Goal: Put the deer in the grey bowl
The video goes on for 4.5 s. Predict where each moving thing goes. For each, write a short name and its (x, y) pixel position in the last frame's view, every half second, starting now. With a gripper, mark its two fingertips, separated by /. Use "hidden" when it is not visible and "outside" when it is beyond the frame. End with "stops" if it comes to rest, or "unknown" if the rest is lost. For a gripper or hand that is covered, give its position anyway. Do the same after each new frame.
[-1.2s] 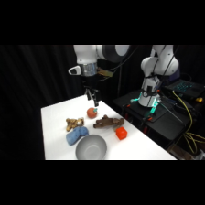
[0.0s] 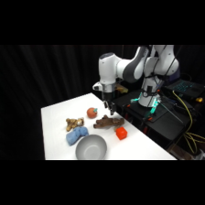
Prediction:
brown plush deer: (109, 122) (109, 122) (108, 123) (107, 121) (102, 116) (98, 111) (95, 112) (95, 124) (95, 135) (94, 141)
robot gripper: (106, 108)/(112, 115) (108, 116)/(114, 123) (107, 123)/(110, 128) (104, 121)/(107, 124) (99, 116)/(101, 119) (94, 110)/(96, 114) (90, 112)/(93, 115) (90, 125)/(93, 128) (89, 138)/(93, 140) (89, 144)/(93, 147)

